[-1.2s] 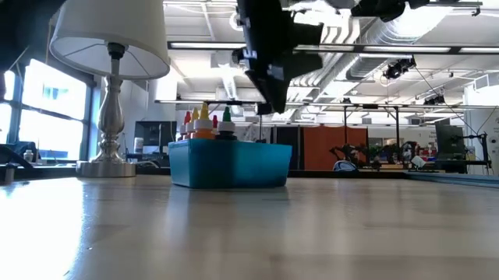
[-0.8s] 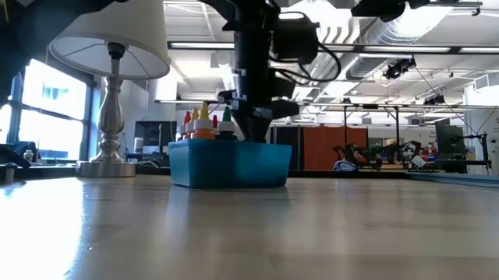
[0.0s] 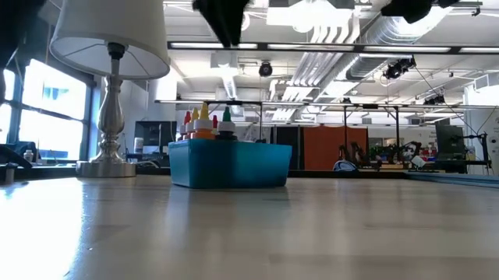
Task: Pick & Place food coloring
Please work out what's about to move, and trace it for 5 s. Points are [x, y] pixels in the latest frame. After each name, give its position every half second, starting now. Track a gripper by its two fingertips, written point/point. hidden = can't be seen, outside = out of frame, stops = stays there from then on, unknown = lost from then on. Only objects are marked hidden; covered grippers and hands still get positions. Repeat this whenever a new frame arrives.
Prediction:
robot's left gripper: [231, 54]/[239, 54] [162, 24]/[166, 22] [132, 66]/[126, 57] [125, 63]/[114, 56] stops
robot's right gripper: [389, 5]/[380, 12] outside/[416, 7] [425, 29]/[410, 37] outside outside [425, 56]/[409, 63] [418, 66]/[404, 71] stops

